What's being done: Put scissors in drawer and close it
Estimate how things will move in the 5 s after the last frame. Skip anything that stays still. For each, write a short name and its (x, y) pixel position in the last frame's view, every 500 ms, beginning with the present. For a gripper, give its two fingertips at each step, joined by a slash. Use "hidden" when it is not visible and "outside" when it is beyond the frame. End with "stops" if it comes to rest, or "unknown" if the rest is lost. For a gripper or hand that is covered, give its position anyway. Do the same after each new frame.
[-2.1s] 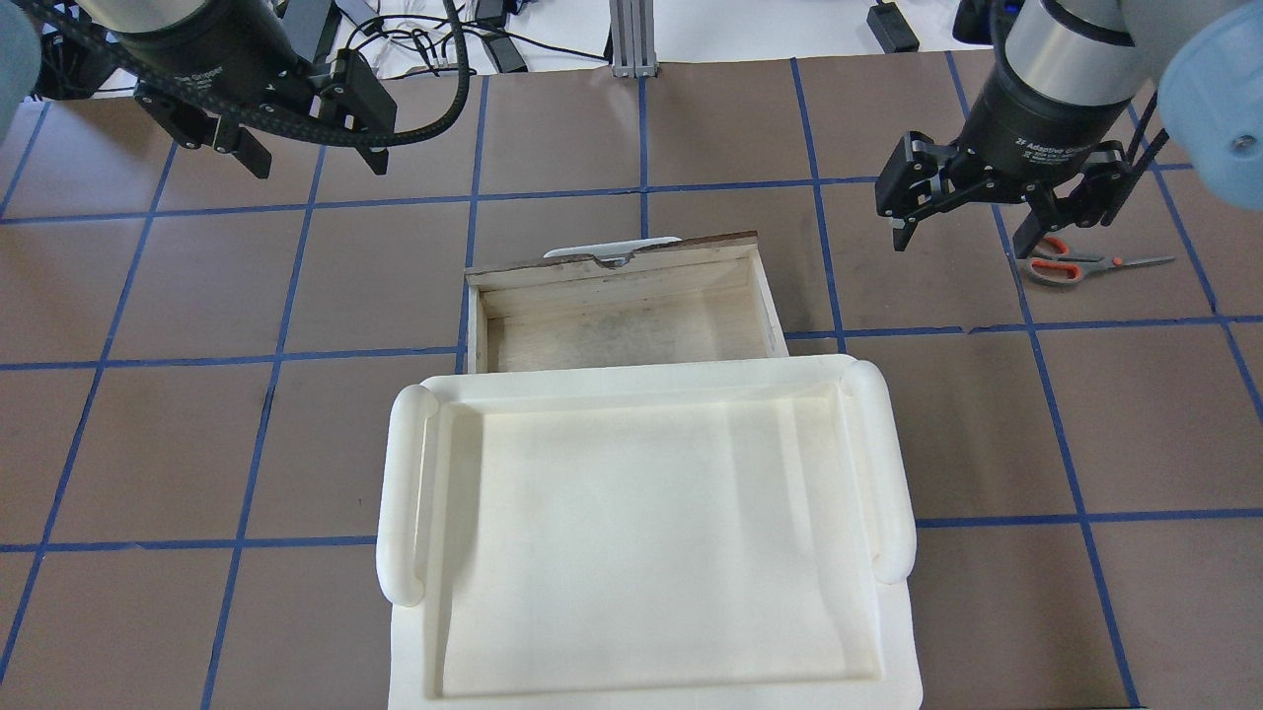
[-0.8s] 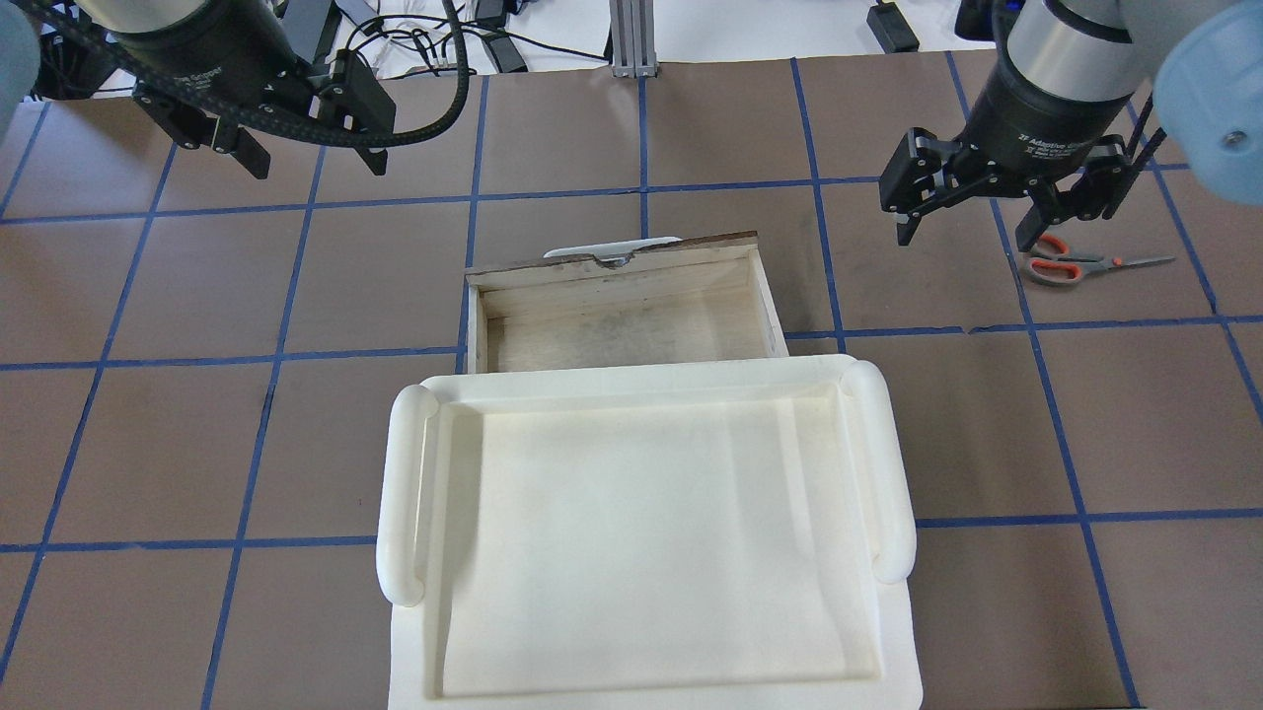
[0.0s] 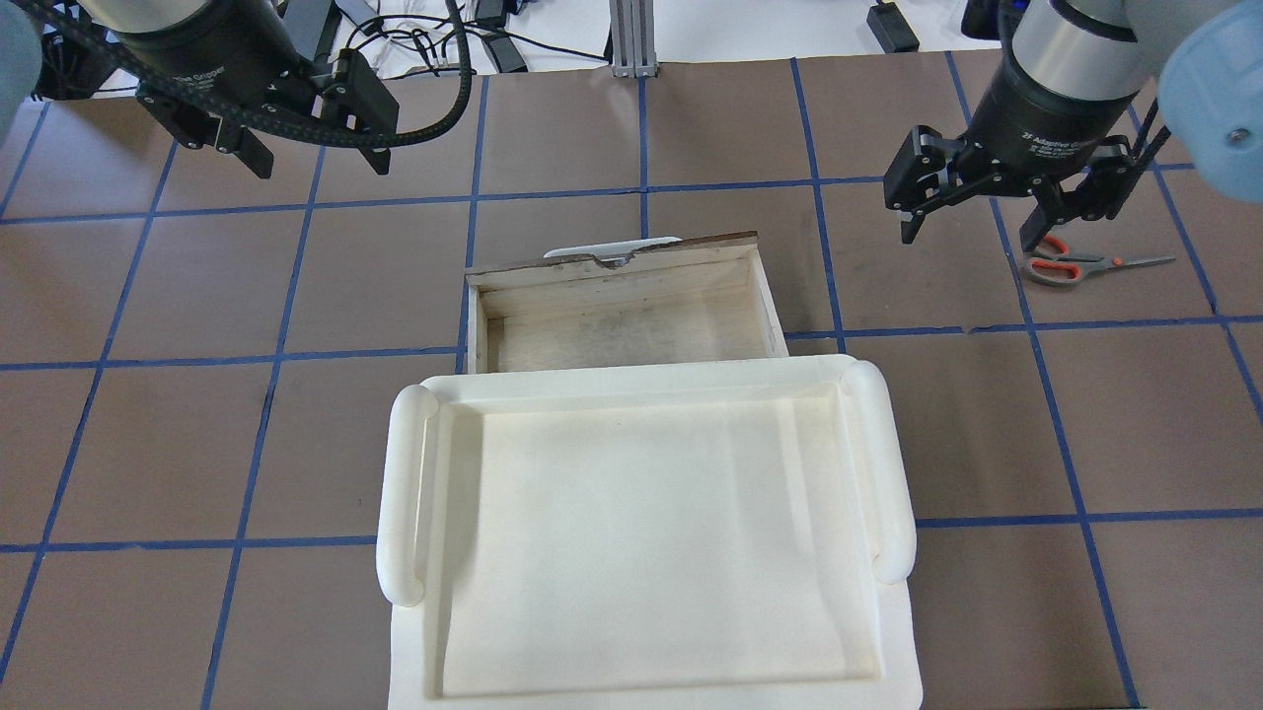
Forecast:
robot's right gripper: (910, 235)/(1020, 242) (916, 233)/(1026, 241) (991, 201)/(1095, 198) (1068, 187)/(1151, 151) (1147, 201)/(1201, 147) (1140, 228)/(1174, 174) (1128, 244)/(1141, 186) (1121, 262)/(1117, 203) (1115, 276)/(1105, 219) (1110, 285)/(1097, 230) (1105, 280)/(1096, 241)

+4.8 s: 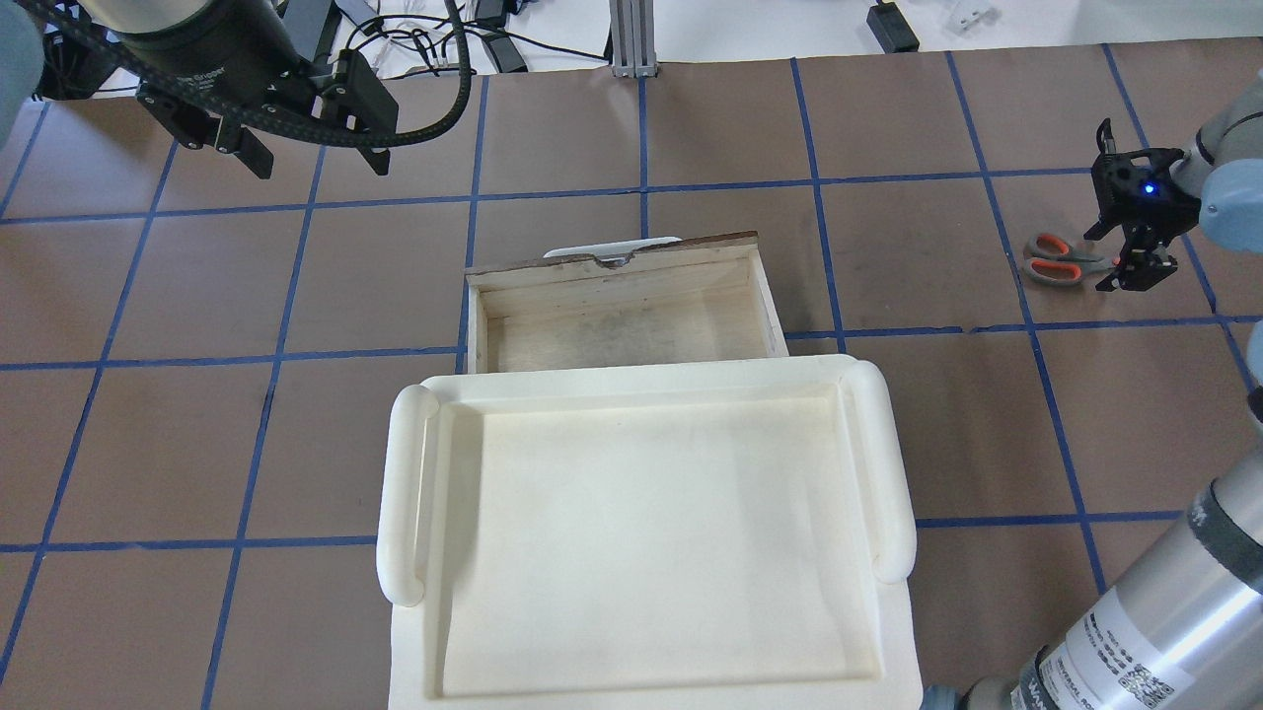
orange and gray scissors: (1089, 260) (1091, 260) (1079, 230) (1065, 196) (1001, 171) (886, 209) (772, 253) (658, 298) (622, 324) (610, 339) (611, 343)
robot's right gripper: (1108, 284)/(1096, 234) (1103, 272)/(1098, 251) (1115, 264)/(1110, 245) (1112, 206)/(1105, 185) (1020, 179)/(1011, 156) (865, 204)/(854, 180) (743, 253)/(734, 229) (678, 307)/(669, 282) (640, 338)/(633, 314) (632, 354)/(626, 331) (630, 356)/(625, 334)

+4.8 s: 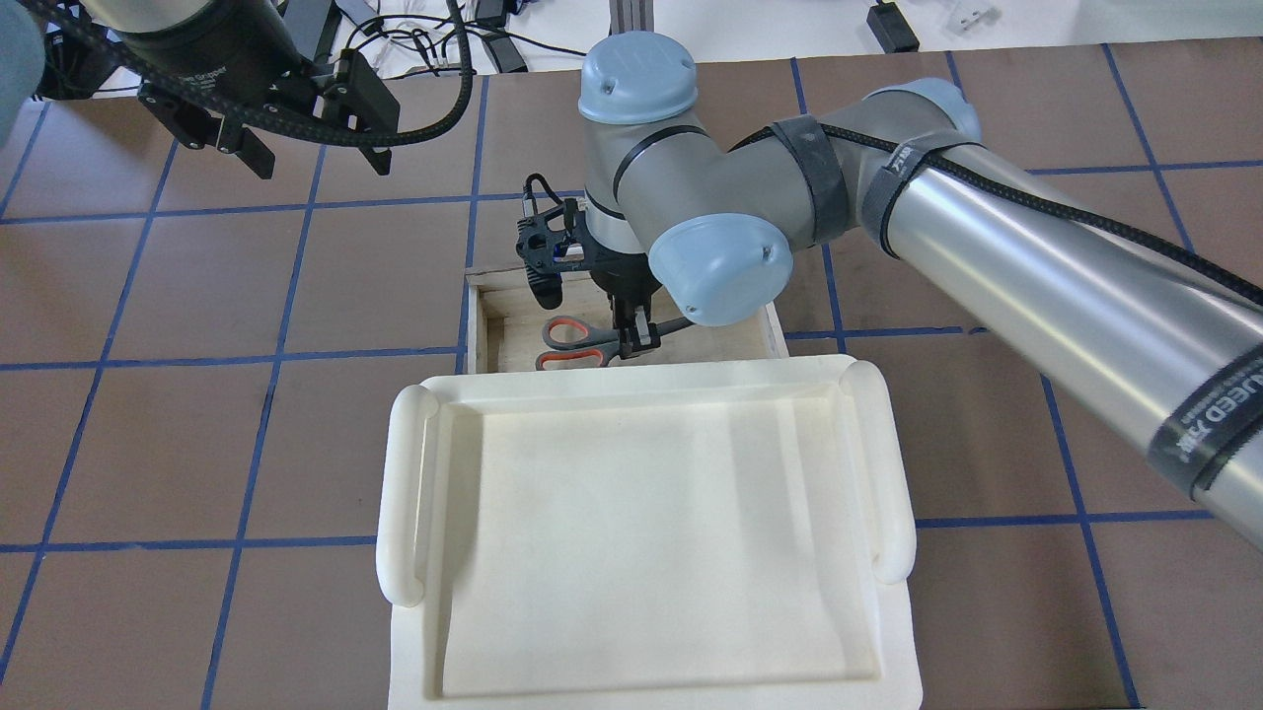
robot's left gripper: (275, 170)/(382, 166) (277, 170)/(383, 166) (280, 172)/(386, 167) (307, 181)/(411, 175) (421, 181)/(515, 173) (518, 187)/(601, 179) (547, 189)/(623, 180) (560, 217)/(629, 207) (573, 249)/(637, 237) (575, 272)/(635, 262) (580, 288)/(642, 277)
robot's right gripper: (631, 356)/(625, 333) (630, 358)/(625, 333) (632, 350)/(639, 278) (682, 252)/(747, 198) (822, 184)/(912, 164) (886, 183)/(986, 171) (882, 201)/(983, 189) (882, 211)/(984, 198) (881, 216)/(982, 204) (883, 210)/(985, 198) (890, 212)/(994, 199)

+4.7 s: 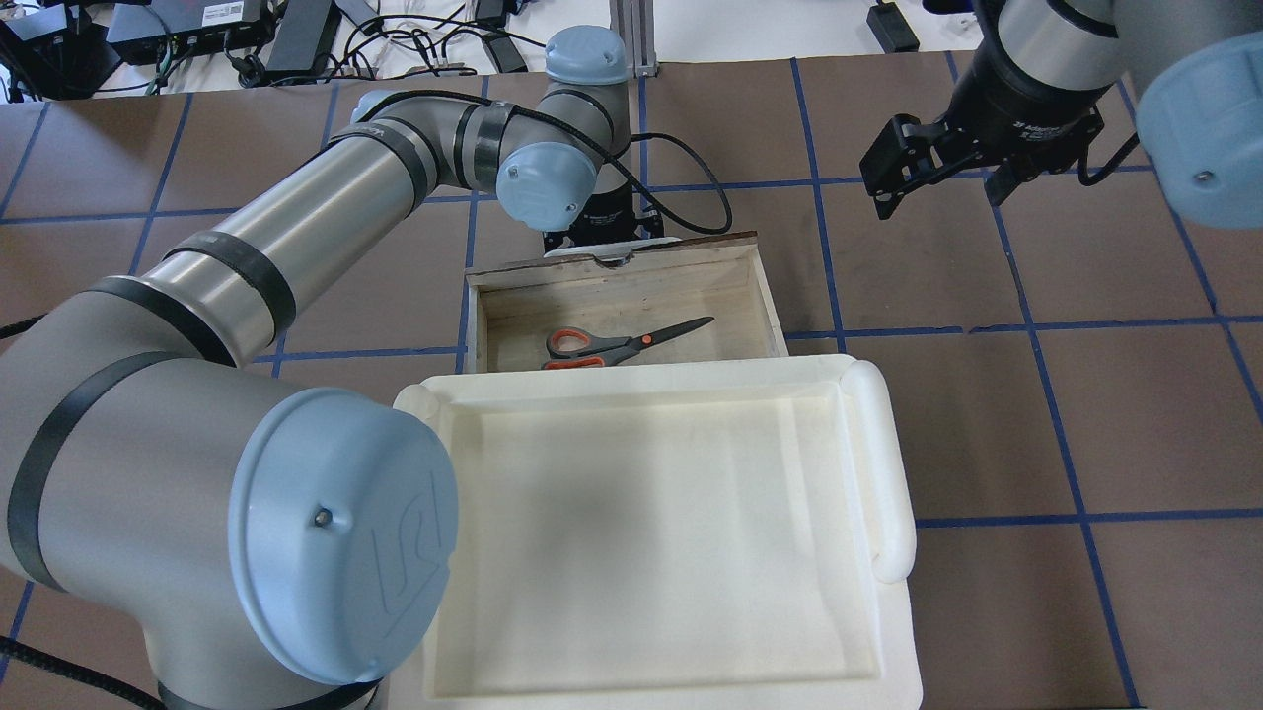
wooden drawer with white handle: (624, 318) (625, 321) (626, 324) (628, 327) (628, 339) (632, 361) (634, 402) hidden hidden hidden hidden
robot's left gripper: (577, 279)/(637, 270) (580, 288)/(642, 278) (576, 283)/(641, 273) (578, 279)/(645, 268) (572, 273)/(641, 263) (576, 291)/(646, 284) (570, 335)/(641, 331) (566, 368)/(641, 366) (558, 384)/(639, 382) (548, 338)/(631, 335) (477, 240)/(568, 244)
robot's right gripper: (884, 209)/(987, 197) (892, 214)/(997, 202) (898, 223)/(1005, 220) (898, 226)/(1005, 222) (898, 229)/(1005, 225) (897, 233)/(1004, 230) (905, 233)/(1013, 228) (916, 233)/(1025, 227) stops

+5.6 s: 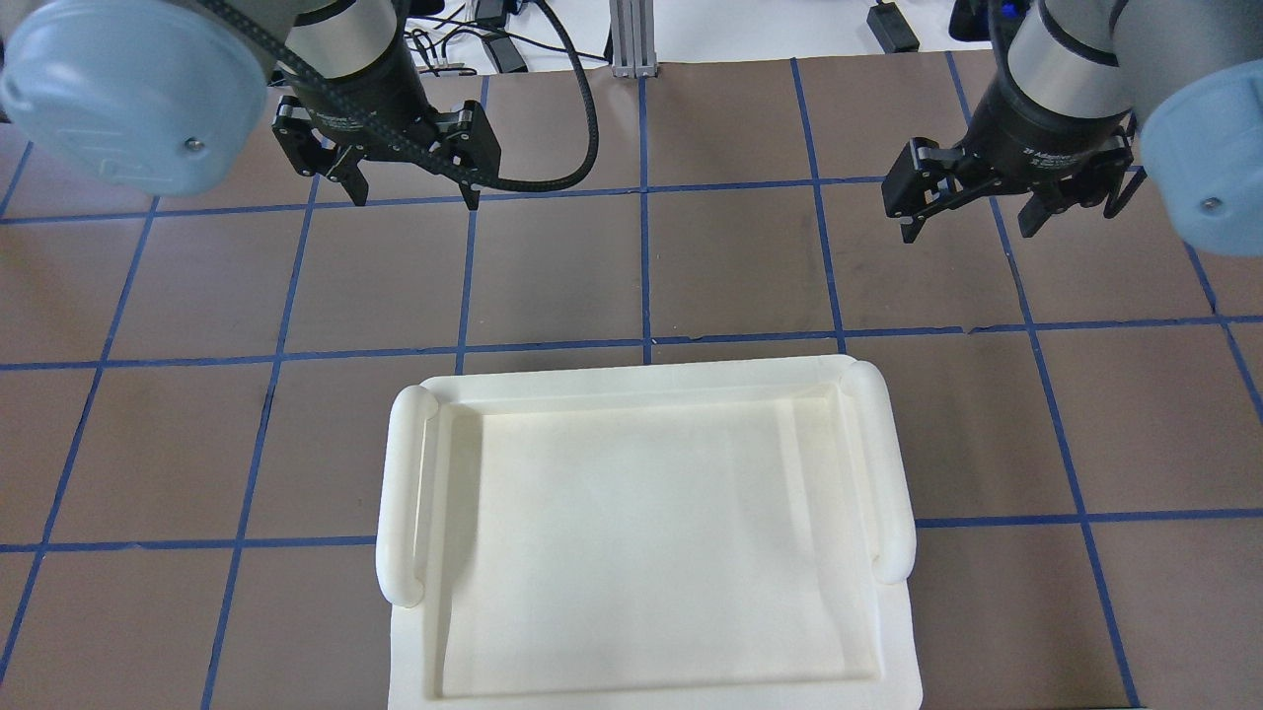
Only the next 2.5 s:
robot's left gripper: (366, 197)/(468, 200) (293, 184)/(401, 186) (259, 186)/(365, 183) (267, 193)/(372, 189) stops

